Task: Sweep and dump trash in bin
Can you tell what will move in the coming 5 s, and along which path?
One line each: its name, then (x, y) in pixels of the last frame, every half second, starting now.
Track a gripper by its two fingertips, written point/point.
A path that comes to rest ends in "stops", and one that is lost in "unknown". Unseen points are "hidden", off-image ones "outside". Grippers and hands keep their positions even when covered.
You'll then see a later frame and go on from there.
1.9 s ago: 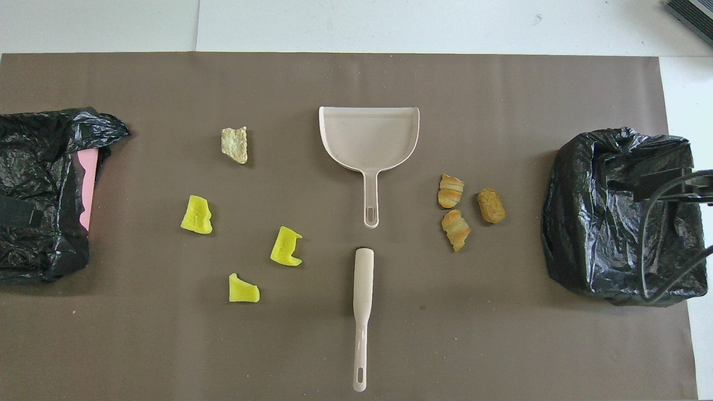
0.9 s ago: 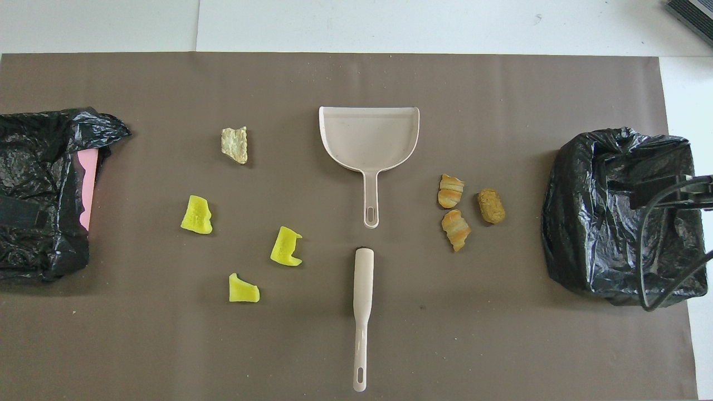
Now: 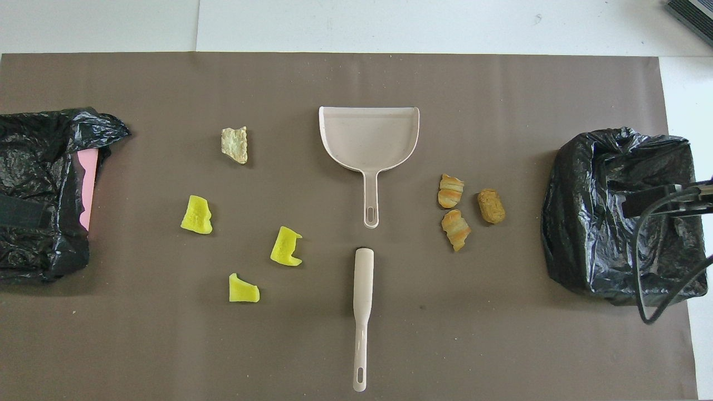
beige hand brush: (362, 313) (362, 313) (362, 313) (362, 313) (362, 313) (362, 313) (362, 313) (361, 313) (355, 308) (318, 288) (269, 259)
yellow sponge scrap: (285, 246) (285, 246) (285, 246) (285, 246) (285, 246) (285, 246) (285, 246) (285, 246) (285, 246) (284, 245) (255, 226)
robot's left gripper: (40, 219)/outside (50, 221)/outside (92, 236)/(21, 222) (216, 267)/(153, 253) (325, 307)/(271, 298) (375, 354)/(329, 345) (381, 358)/(338, 349) (369, 353)/(343, 348) (360, 347)/(348, 345) (319, 326)/(307, 325) (269, 296)/(257, 295)
robot's right gripper: (695, 206)/(628, 210) (697, 208)/(630, 212) (701, 208)/(634, 211) (701, 208)/(634, 211) (701, 208)/(634, 211) (701, 208)/(634, 211) (700, 208)/(633, 211) (687, 205)/(622, 209) (686, 208)/(621, 213) (682, 211)/(618, 216) (678, 219)/(614, 224)

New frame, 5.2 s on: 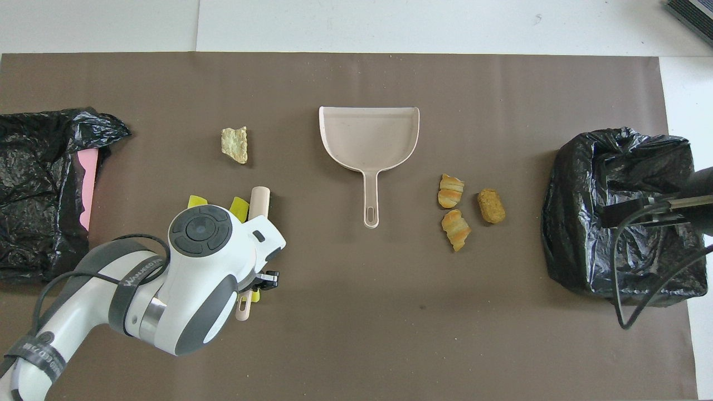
beige dustpan: (369, 145) (369, 145) (369, 145) (369, 145) (369, 145) (368, 145) (370, 142) (376, 140) (361, 207) (355, 225) (353, 241)
beige hand brush: (252, 248) (224, 246) (209, 279) (223, 324) (242, 349) (230, 340) (213, 297) (199, 265) (172, 275) (179, 286) (213, 277)
yellow sponge scrap: (197, 215) (197, 215) (197, 215) (197, 215) (197, 215) (197, 215) (197, 215) (197, 215) (197, 215) (200, 214) (220, 208)
yellow sponge scrap: (238, 216) (232, 209) (238, 211) (238, 211) (238, 211) (238, 211) (238, 211) (238, 211) (238, 211) (238, 211) (248, 202)
small yellow sponge scrap: (242, 290) (242, 290) (242, 290) (242, 290) (242, 290) (239, 288) (223, 272) (224, 257) (224, 257) (224, 257) (239, 254)
robot's left gripper: (254, 285)/(242, 284) (220, 280)/(207, 281) (216, 312)/(202, 312) (221, 369)/(208, 365) outside/(209, 394) (213, 388)/(204, 380) (196, 335)/(186, 329) (187, 306)/(175, 302) (184, 313)/(171, 318) (197, 315)/(186, 322) (225, 312)/(213, 315)
robot's right gripper: (667, 215)/(605, 219) (528, 182)/(477, 186) (434, 169)/(389, 168) (399, 183)/(357, 184) (398, 193)/(357, 195) (385, 197)/(365, 199) (385, 195)/(372, 197) (435, 183)/(424, 192) (432, 232)/(426, 246) (417, 236)/(413, 250) (425, 246)/(422, 260)

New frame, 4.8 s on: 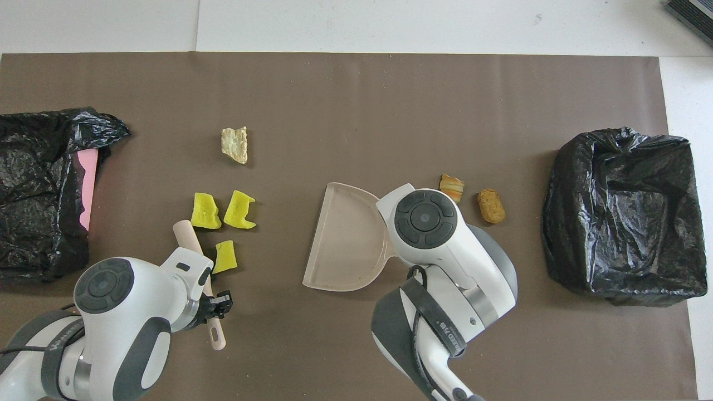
beige hand brush: (198, 280) (241, 273) (283, 274) (293, 262) (236, 205) (190, 159) (190, 149) (207, 163) (245, 205) (285, 240) (300, 249)
yellow sponge scrap: (205, 212) (247, 201) (278, 198) (287, 204) (287, 204) (287, 204) (287, 204) (287, 204) (312, 236) (340, 257) (349, 251)
yellow sponge scrap: (238, 211) (264, 188) (280, 173) (280, 172) (280, 172) (280, 172) (280, 172) (282, 173) (306, 194) (346, 223) (353, 215)
small yellow sponge scrap: (225, 257) (263, 248) (309, 252) (346, 267) (346, 267) (346, 267) (346, 266) (345, 266) (348, 270) (357, 274) (359, 274)
pale bread piece: (235, 144) (235, 144) (235, 144) (235, 144) (235, 144) (235, 144) (235, 144) (248, 160) (280, 205) (315, 236) (330, 233)
robot's left gripper: (219, 312)/(207, 316) (244, 310)/(232, 312) (296, 313)/(285, 313) (312, 312)/(300, 312) (223, 243)/(211, 241) (172, 189)/(162, 184) (164, 178)/(154, 171) (182, 197)/(173, 190) (222, 236)/(214, 228) (272, 277)/(262, 271) (296, 286)/(285, 284)

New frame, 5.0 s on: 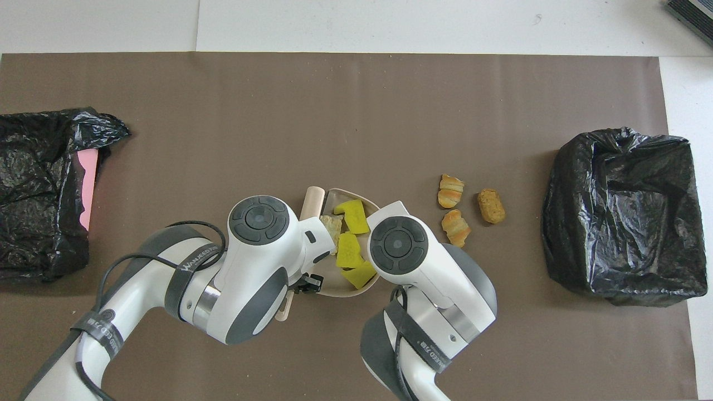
beige dustpan: (351, 246) (351, 246) (365, 239) (423, 209) (517, 185) (629, 187) (684, 207) (688, 216) (687, 222) (695, 222) (701, 219)
beige hand brush: (301, 248) (287, 251) (282, 259) (305, 288) (324, 324) (339, 359) (347, 373) (348, 366) (348, 356) stops
yellow sponge scrap: (349, 251) (349, 251) (362, 243) (418, 213) (509, 189) (626, 193) (687, 212) (683, 222) (661, 234) (646, 245) (646, 244)
yellow sponge scrap: (353, 215) (353, 215) (367, 207) (424, 174) (516, 147) (633, 149) (686, 168) (670, 179) (645, 195) (633, 208) (634, 208)
small yellow sponge scrap: (359, 274) (359, 274) (373, 268) (429, 242) (520, 222) (636, 228) (699, 244) (703, 246) (695, 247) (683, 250) hidden
pale bread piece: (330, 233) (328, 233) (341, 225) (393, 192) (483, 165) (598, 169) (656, 193) (633, 211) (602, 222) stops
robot's left gripper: (296, 287)/(285, 284) (290, 289)/(278, 288) (282, 289)/(270, 290) (297, 309)/(285, 311) (336, 370)/(324, 371) (345, 399)/(333, 400) outside outside (350, 347)/(311, 349) (270, 242)/(219, 240) (203, 205)/(143, 200)
robot's right gripper: (417, 258)/(413, 271) (417, 258)/(413, 271) (417, 256)/(413, 270) (473, 230)/(468, 245) (609, 204)/(603, 221) outside outside outside outside outside outside

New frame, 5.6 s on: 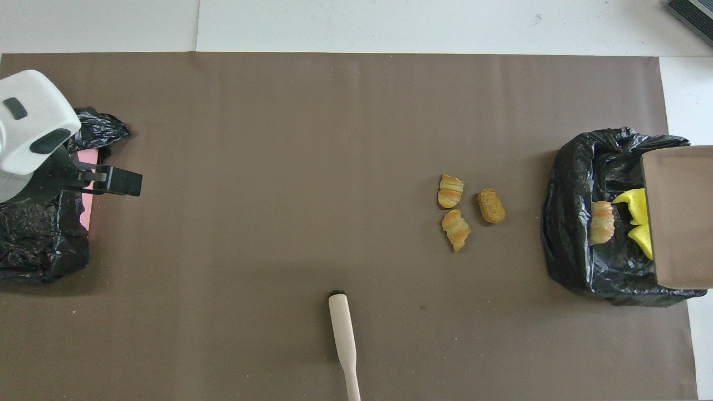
beige dustpan: (705, 216) (620, 178) (517, 142) (432, 138) (361, 141) (332, 146) (329, 150) stops
robot's left gripper: (134, 187)/(69, 181) (67, 192)/outside (62, 189)/outside (63, 192)/outside (65, 194)/outside (65, 205)/outside (66, 205)/outside (66, 194)/outside (140, 169)/(75, 159) (279, 178)/(227, 173) (341, 192)/(298, 192)
robot's right gripper: outside outside (575, 209)/(558, 219) (444, 207)/(428, 209) (368, 196)/(354, 196) (332, 209)/(319, 209) (345, 210)/(313, 210) (366, 242)/(319, 243) (374, 344)/(327, 350) (377, 390)/(335, 400) (379, 392)/outside

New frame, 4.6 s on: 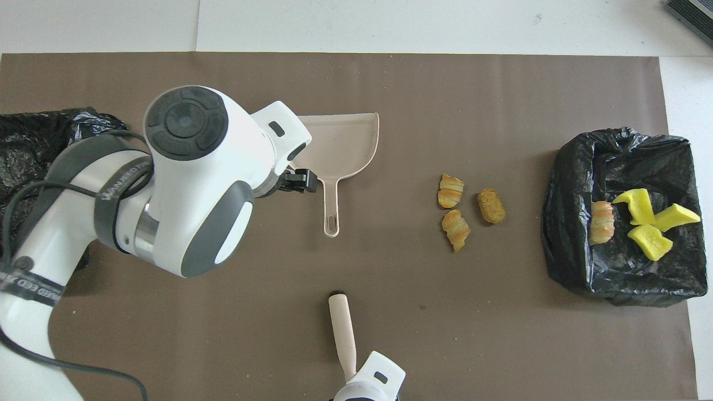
beige dustpan: (329, 151) (329, 151) (329, 151) (328, 151) (327, 151) (321, 156) (327, 191) (341, 209) (343, 224) (343, 232) (342, 232)
beige hand brush: (348, 356) (348, 356) (351, 357) (377, 355) (439, 342) (532, 280) (542, 230) (511, 221) (453, 232) (402, 243) (377, 247)
striped croissant piece: (450, 192) (450, 192) (450, 192) (450, 192) (450, 192) (450, 192) (450, 192) (450, 192) (412, 188) (379, 187) (362, 188)
striped croissant piece: (456, 229) (456, 229) (456, 229) (456, 229) (456, 229) (456, 229) (456, 229) (456, 229) (425, 250) (405, 262) hidden
brown nugget: (491, 206) (491, 206) (491, 206) (491, 206) (491, 206) (491, 206) (491, 206) (488, 206) (430, 214) (378, 221) (353, 223)
robot's left gripper: (301, 185)/(252, 182) (341, 193)/(298, 193) (346, 203)/(307, 204) (342, 206)/(309, 208) (332, 205)/(319, 205) (298, 212)/(284, 206) (273, 227)/(265, 215) (281, 236)/(276, 223) (283, 255)/(279, 241) (280, 261)/(276, 248) (280, 260)/(276, 246)
robot's right gripper: (379, 392)/outside (379, 392)/outside (365, 396)/(352, 398) outside (453, 389)/(439, 390) (544, 319)/(530, 319) (554, 264)/(541, 266) (522, 254)/(510, 255) (465, 263)/(454, 264) (401, 282)/(389, 281) (395, 282)/(384, 281)

